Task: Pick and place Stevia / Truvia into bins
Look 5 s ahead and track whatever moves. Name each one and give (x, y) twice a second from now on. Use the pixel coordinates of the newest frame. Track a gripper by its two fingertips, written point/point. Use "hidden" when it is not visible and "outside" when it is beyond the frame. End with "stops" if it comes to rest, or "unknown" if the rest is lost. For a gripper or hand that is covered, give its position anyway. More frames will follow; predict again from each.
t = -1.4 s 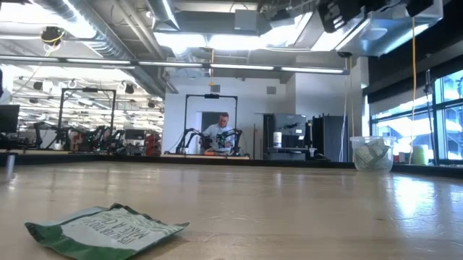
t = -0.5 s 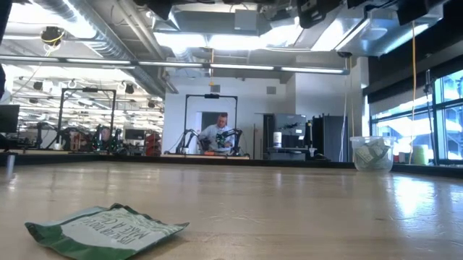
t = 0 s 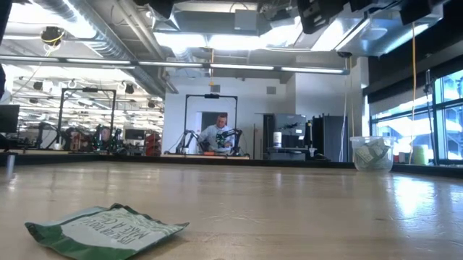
green and white sweetener packet: hidden hidden hidden hidden hidden (369, 109) (368, 134) (367, 138) (370, 139) (376, 144) (377, 144)
robot's left gripper: outside outside outside outside (243, 28)/(238, 20) (238, 28)/(233, 20) (237, 28)/(233, 20) (237, 29)/(232, 21) (236, 29)/(231, 21) (231, 33)/(226, 24) (200, 42)/(189, 30)
robot's right gripper: outside outside outside outside (354, 72)/(354, 72) (371, 107)/(371, 107) (373, 132)/(374, 131) (368, 134)/(370, 133) (369, 133)/(371, 132) (372, 134)/(377, 130) (332, 94)/(337, 95)

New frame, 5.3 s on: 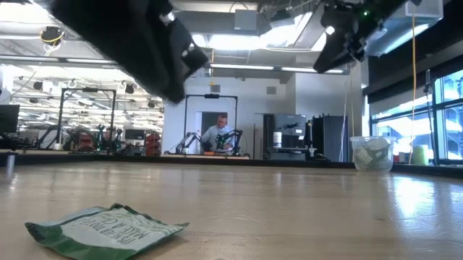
green and white sweetener packet: (107, 231) (109, 223) (112, 214) (125, 196) (178, 131) (253, 41) (263, 17) (267, 14) (280, 23) (329, 75) (362, 118)
robot's left gripper: (178, 91)/(163, 79) (136, 209)/(110, 211) (109, 235)/(97, 239) (104, 212)/(104, 212) (167, 126)/(167, 126) (242, 25)/(242, 25) (248, 16)/(248, 17) (258, 2)/(258, 2) outside (215, 10)/(217, 7) (191, 32)/(193, 29)
robot's right gripper: (315, 70)/(319, 73) (312, 68)/(316, 71) (312, 69)/(316, 72) (312, 68)/(316, 71) (310, 62)/(313, 66) (300, 23)/(294, 32) (278, 15)/(274, 24) (274, 11)/(272, 16) (279, 28)/(279, 28) (336, 81)/(337, 81) (367, 118)/(367, 117)

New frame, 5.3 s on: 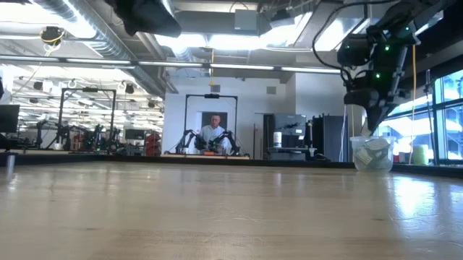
green and white sweetener packet: (365, 131) (364, 131) (363, 133) (367, 140) (372, 149) stops
robot's left gripper: (180, 36)/(181, 32) (157, 50)/(157, 45) (146, 63)/(147, 58) (141, 75)/(142, 71) (141, 76)/(141, 71) (134, 68)/(134, 64) (127, 59)/(126, 55) (126, 64)/(125, 62) (124, 72)/(125, 70) (121, 76)/(123, 75) (121, 76)/(123, 75)
robot's right gripper: (370, 129)/(370, 129) (371, 131)/(371, 131) (367, 130)/(367, 130) (367, 130)/(368, 130) (371, 130)/(375, 128) (346, 111)/(350, 111) (334, 81)/(336, 84) (339, 75)/(339, 79) (345, 91)/(346, 94) (354, 112)/(357, 112) (354, 112)/(357, 112)

